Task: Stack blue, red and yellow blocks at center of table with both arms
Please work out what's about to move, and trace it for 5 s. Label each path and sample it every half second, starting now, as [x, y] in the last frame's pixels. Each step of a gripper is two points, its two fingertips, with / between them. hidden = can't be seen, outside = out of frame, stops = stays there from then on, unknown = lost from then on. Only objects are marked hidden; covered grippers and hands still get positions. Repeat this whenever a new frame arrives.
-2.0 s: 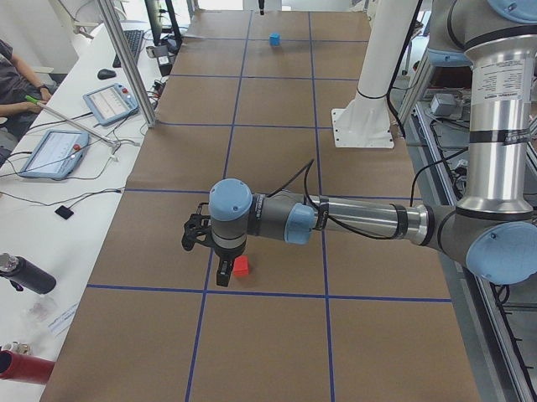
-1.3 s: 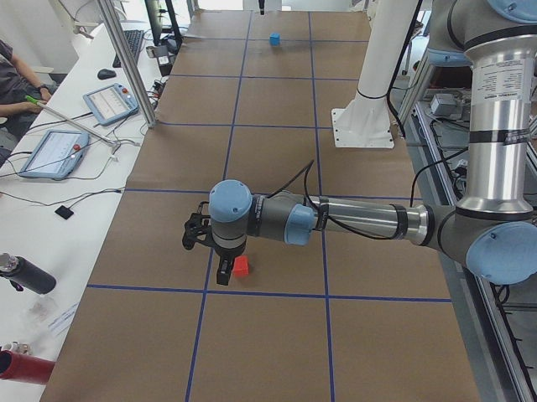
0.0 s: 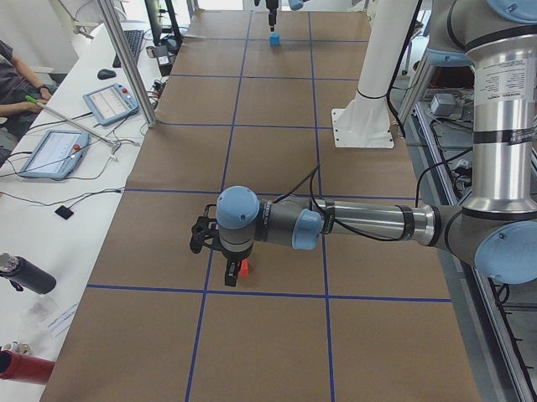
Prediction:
blue block: [274, 39] [274, 39] [274, 39] [272, 43] [264, 54] [255, 65] [251, 79] [253, 99] [254, 115] stops
robot's right gripper: [273, 33]/[275, 27] [274, 38]/[277, 31] [273, 41]/[276, 34] [273, 43]/[276, 37] [268, 45]/[270, 41] [254, 60]/[256, 57] [248, 91]/[250, 87] [252, 113]/[253, 107] [253, 121]/[253, 115] stops

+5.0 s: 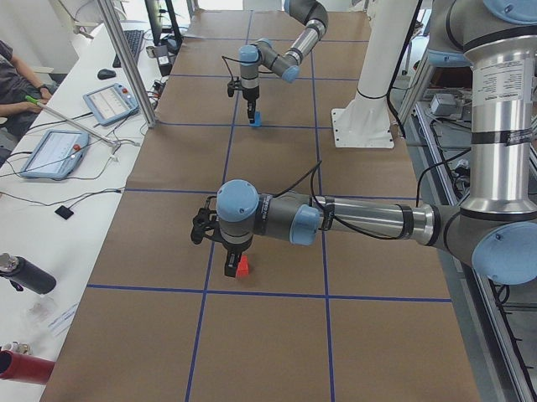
red block: [240, 266] [240, 266] [240, 266] [240, 266] [240, 266] [240, 266] [240, 266] [240, 266] [240, 266] [239, 259] [239, 230]
robot's left gripper: [233, 269]/[241, 240] [234, 267]/[241, 237] [235, 266]/[241, 237] [238, 257]/[244, 230] [246, 258]/[250, 232] [248, 269]/[249, 244] [243, 272]/[243, 248] [241, 273]/[241, 249] [240, 278]/[241, 255] [238, 275]/[239, 258] [236, 232]/[236, 219]
robot's right gripper: [252, 124]/[253, 118] [253, 126]/[254, 120] [253, 127]/[254, 117] [249, 115]/[251, 105] [255, 88]/[257, 80] [256, 87]/[258, 79] [256, 87]/[259, 79] [257, 88]/[259, 80] [257, 89]/[260, 81] [258, 89]/[260, 81] [255, 81]/[258, 73]

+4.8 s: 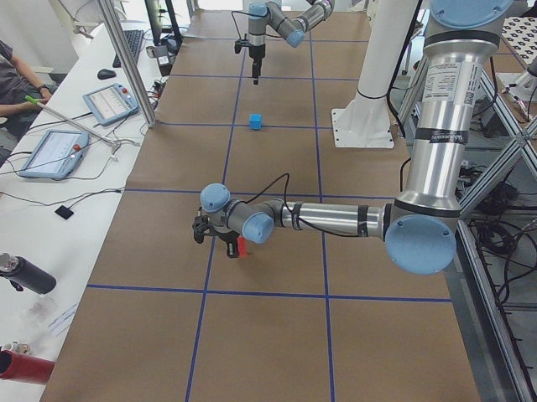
red block: [237, 247] [242, 195] [246, 143] [250, 108] [251, 109] [252, 110] stops
robot's left gripper: [237, 252]/[237, 239] [235, 176]/[234, 164] [251, 127]/[251, 119] [245, 112]/[246, 105] [247, 115]/[249, 108] [251, 116]/[252, 109] stops
robot's right gripper: [256, 86]/[258, 77] [254, 68]/[256, 60] [255, 53]/[256, 45] stops

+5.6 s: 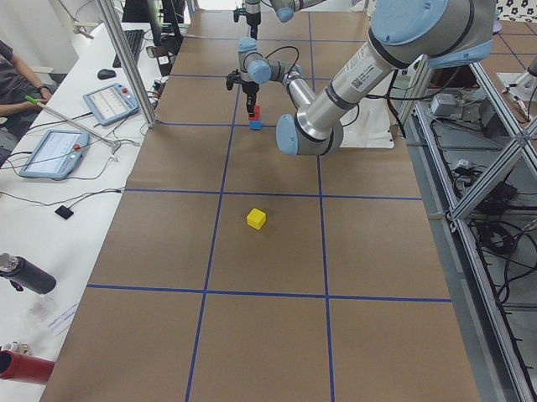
yellow block: [256, 219] [256, 219] [256, 219] [256, 219] [256, 219] [256, 219] [256, 219] [256, 219] [257, 209] [256, 162] [252, 133]
robot's left gripper: [252, 118]/[254, 111] [253, 115]/[255, 103] [264, 123]/[267, 109] [259, 168]/[269, 154] [251, 215]/[264, 198] [246, 224]/[258, 206] [245, 225]/[257, 207] [249, 225]/[260, 208] [253, 223]/[260, 213] [255, 161]/[259, 151] [257, 110]/[259, 101]

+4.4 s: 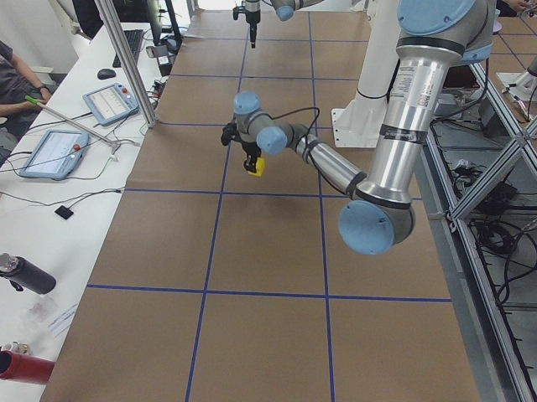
yellow block: [256, 166] [253, 137] [250, 108] [249, 98] [251, 101] stops
robot's left gripper: [254, 173]/[259, 163] [259, 113]/[261, 104] [249, 101]/[250, 94] [251, 104]/[252, 98] [252, 106]/[253, 100] [251, 108]/[252, 101] [251, 109]/[253, 102] [251, 110]/[253, 103] [252, 110]/[253, 102] [253, 108]/[255, 95] [259, 108]/[262, 95]

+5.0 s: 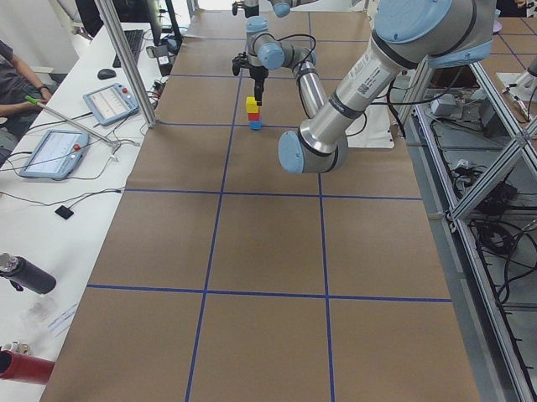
robot's left gripper: [259, 107]/[261, 94] [244, 154]/[253, 139] [219, 224]/[233, 203] [215, 244]/[228, 221] [215, 256]/[226, 231] [217, 260]/[228, 235] [219, 261]/[230, 236] [219, 259]/[230, 234] stops
robot's right gripper: [253, 44]/[254, 36] [259, 42]/[259, 35] [261, 35]/[262, 28] [256, 22]/[257, 17] [251, 19]/[250, 12] stops

